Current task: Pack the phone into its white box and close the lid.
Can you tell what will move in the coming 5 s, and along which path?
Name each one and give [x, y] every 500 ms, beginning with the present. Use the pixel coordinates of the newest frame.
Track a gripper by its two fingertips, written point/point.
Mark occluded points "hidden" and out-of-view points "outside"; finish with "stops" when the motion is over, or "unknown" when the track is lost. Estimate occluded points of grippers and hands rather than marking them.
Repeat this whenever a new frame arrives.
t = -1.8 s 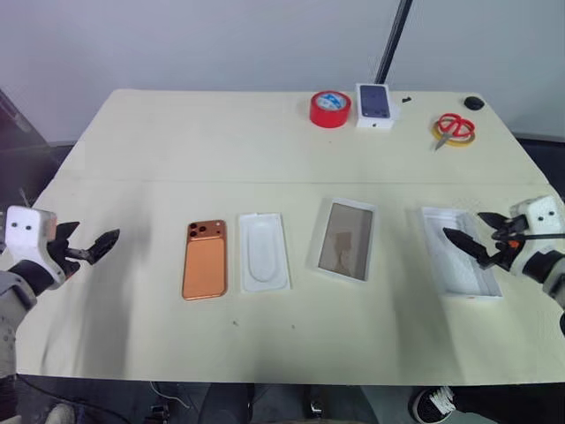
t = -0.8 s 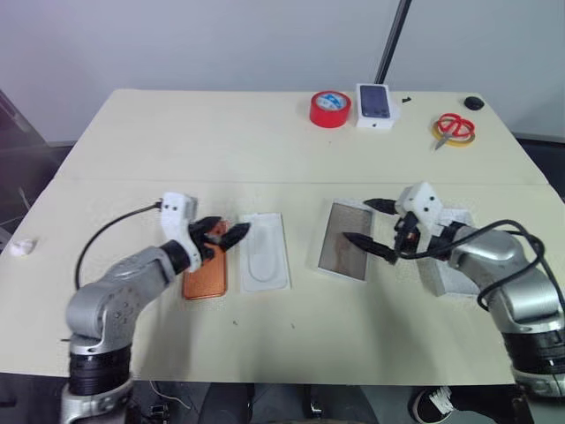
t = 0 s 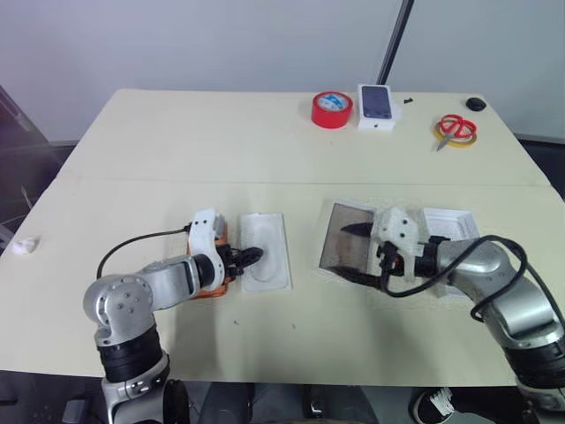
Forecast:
white moulded insert tray: [264, 252] [264, 246] [243, 207] [266, 210] [288, 226] [290, 231] stops
white box base with brown interior: [346, 240] [348, 241] [313, 233] [296, 232] stops
left gripper: [262, 252]/[248, 258] [252, 246]/[247, 259] [229, 210]/[225, 219] [250, 211]/[247, 220] [272, 225]/[271, 233] [275, 211]/[271, 217] [230, 247]/[213, 234] [234, 259]/[217, 242] [217, 253]/[198, 238] [183, 273]/[163, 279] [215, 263]/[193, 274]
right gripper: [327, 269]/[341, 229] [324, 279]/[332, 263] [294, 274]/[298, 265] [310, 260]/[316, 236] [326, 246]/[335, 213] [331, 228]/[335, 217] [294, 208]/[296, 206] [288, 218]/[289, 215] [277, 217]/[279, 215] [244, 252]/[244, 247] [230, 266]/[230, 261]

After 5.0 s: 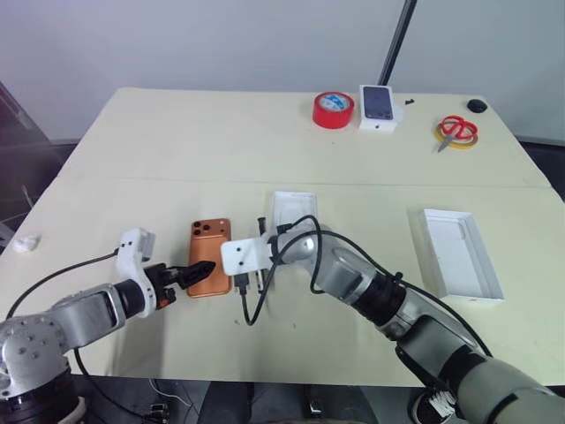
orange phone: [210, 257] [216, 254] [219, 250] [216, 246] [216, 246] [215, 243] [232, 224] [276, 206] [288, 218] [296, 227] [297, 229]
left gripper: [215, 263]/[193, 274] [221, 258]/[201, 269] [224, 252]/[206, 264] [225, 240]/[205, 255] [216, 245]/[204, 256] [211, 246]/[203, 256] [226, 230]/[221, 238] [269, 211]/[264, 219] [283, 221]/[277, 228] [277, 220]/[272, 227] [260, 219]/[256, 224]
right gripper: [230, 266]/[230, 261] [235, 260]/[235, 255] [239, 255]/[239, 250] [236, 254]/[236, 249] [236, 254]/[236, 249] [236, 252]/[236, 248] [264, 236]/[264, 232] [326, 218]/[327, 216] [344, 220]/[345, 217] [352, 220]/[353, 218] [339, 222]/[340, 219]

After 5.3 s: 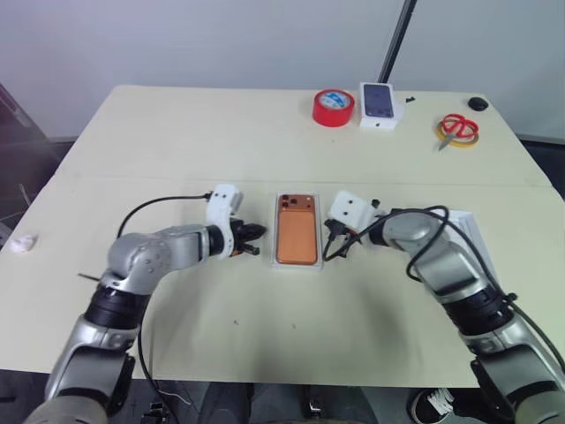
orange phone: [297, 229] [323, 237] [384, 266] stops
white box base with brown interior: [296, 231] [324, 238] [385, 266] stops
white box lid with orange phone picture: [460, 253] [467, 258] [467, 258] [467, 258] [472, 257] [463, 245] [388, 205] [323, 233] [351, 237] [363, 245] [369, 252]
left gripper: [266, 229]/[262, 234] [298, 238]/[295, 242] [356, 267]/[352, 270] [339, 251]/[335, 254] [323, 261]/[320, 263] [311, 271]/[310, 273] [285, 243]/[283, 246] [295, 226]/[293, 228] [343, 232]/[342, 235] [341, 224]/[339, 227] [336, 227]/[334, 229]
right gripper: [324, 224]/[325, 222] [344, 242]/[345, 238] [405, 269]/[406, 264] [426, 254]/[430, 247] [435, 256]/[443, 249] [428, 245]/[433, 249] [374, 208]/[378, 212] [315, 230]/[319, 234] [357, 218]/[360, 221] [396, 225]/[398, 225] [397, 239]/[398, 236]

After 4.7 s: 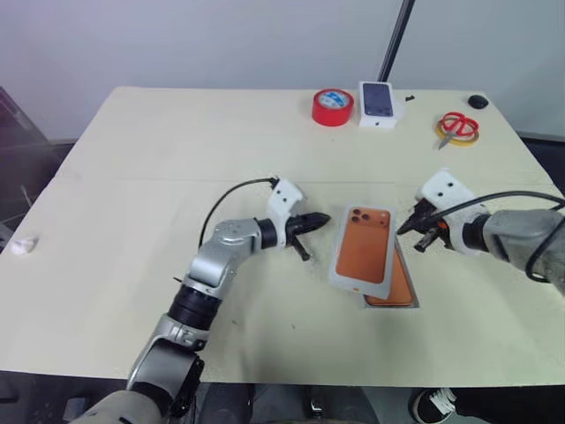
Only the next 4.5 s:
white box lid with orange phone picture: [364, 251] [373, 253] [383, 257] [389, 260] [388, 261] [388, 263] [386, 264] stops
left gripper: [330, 217]/[328, 220] [340, 233]/[338, 236] [350, 244]/[348, 246] [355, 249]/[353, 252] [355, 252]/[353, 255] [359, 239]/[358, 242] [326, 213]/[324, 216] [237, 208]/[235, 212] [181, 218]/[180, 222] [185, 213]/[183, 217]
right gripper: [397, 233]/[398, 231] [397, 243]/[398, 240] [403, 254]/[404, 251] [409, 259]/[409, 256] [409, 261]/[409, 257] [409, 269]/[410, 266] [404, 250]/[405, 247] [391, 212]/[392, 210] [376, 205]/[377, 202] [373, 214]/[374, 211]

